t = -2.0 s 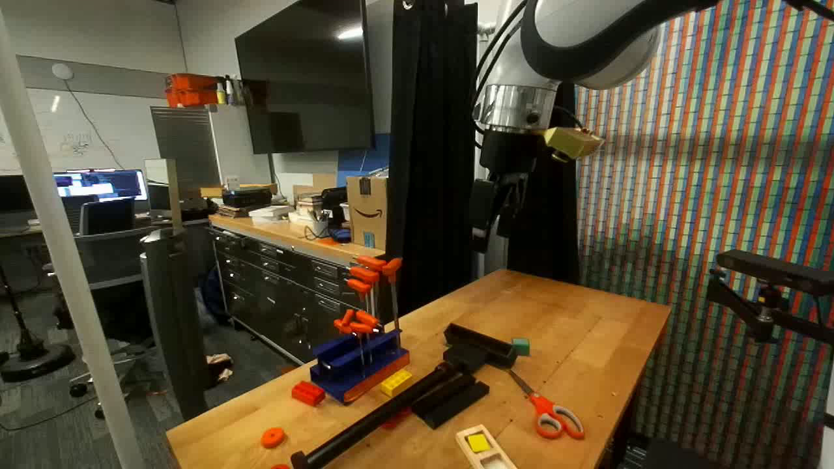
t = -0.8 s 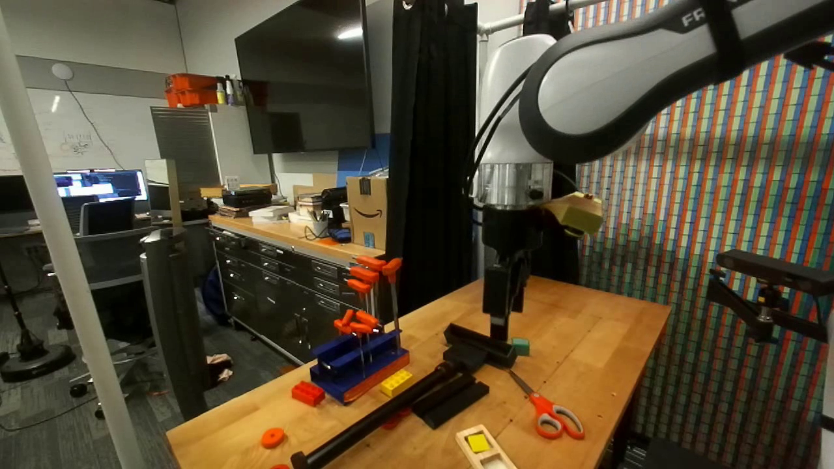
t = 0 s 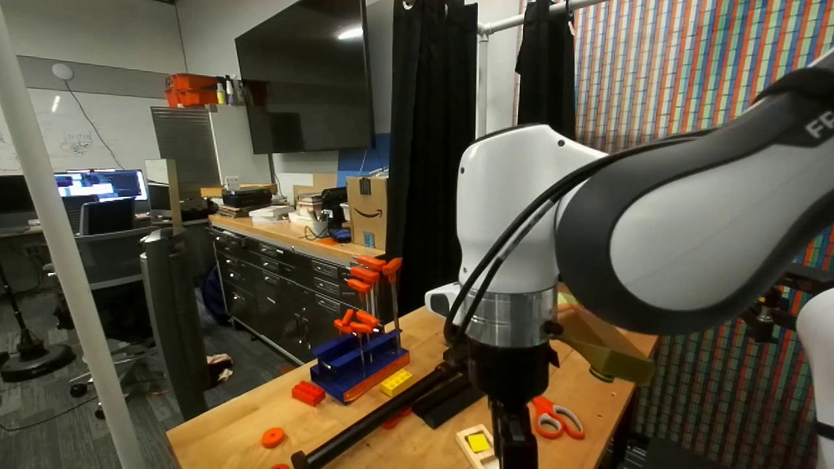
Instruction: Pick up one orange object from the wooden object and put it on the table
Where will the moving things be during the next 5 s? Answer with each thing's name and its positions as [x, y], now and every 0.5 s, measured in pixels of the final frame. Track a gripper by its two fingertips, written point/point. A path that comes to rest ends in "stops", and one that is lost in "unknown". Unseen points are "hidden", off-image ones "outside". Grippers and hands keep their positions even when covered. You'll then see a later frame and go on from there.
gripper: [501, 444]/outside outside outside outside outside outside outside outside [410, 468]/outside outside outside

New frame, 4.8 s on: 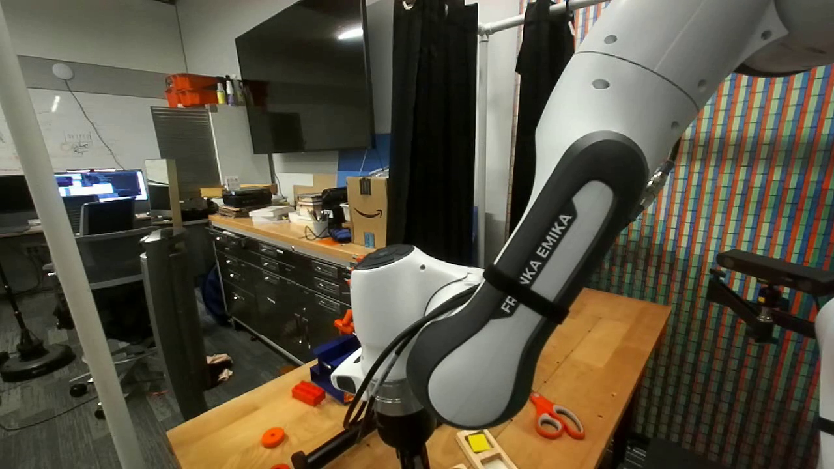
orange disc: hidden [392, 466] [384, 449] [393, 420] [418, 366] [457, 320] [499, 301] [526, 322] [542, 337] [558, 358] [563, 368]
gripper: outside [402, 466]/outside [391, 440]/[394, 462] [404, 413]/[405, 430] [428, 361]/[427, 375] [468, 315]/[464, 326] [513, 301]/[505, 310] [541, 322]/[531, 330] [552, 343]/[540, 349] [568, 362]/[554, 366] [570, 376]/[555, 378]

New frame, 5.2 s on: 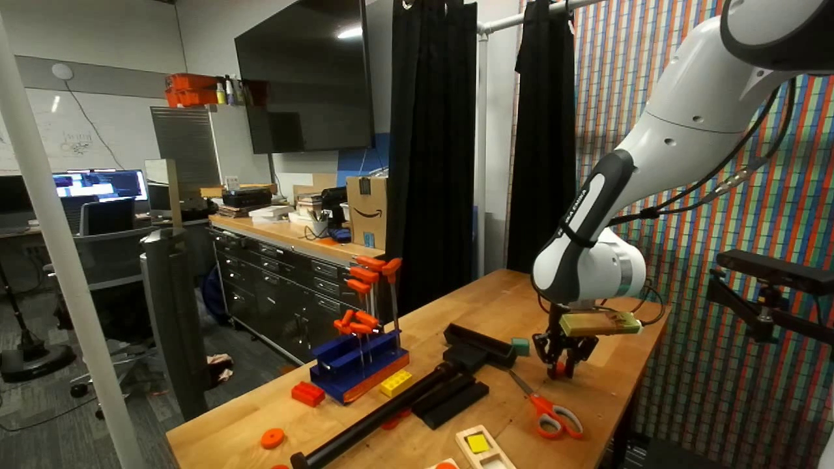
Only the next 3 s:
gripper: [568, 375]/[553, 376] [566, 366]/[537, 368] [542, 329]/[506, 337] [534, 311]/[493, 325] [569, 282]/[519, 303] [628, 255]/[586, 273] [670, 263]/[651, 282]

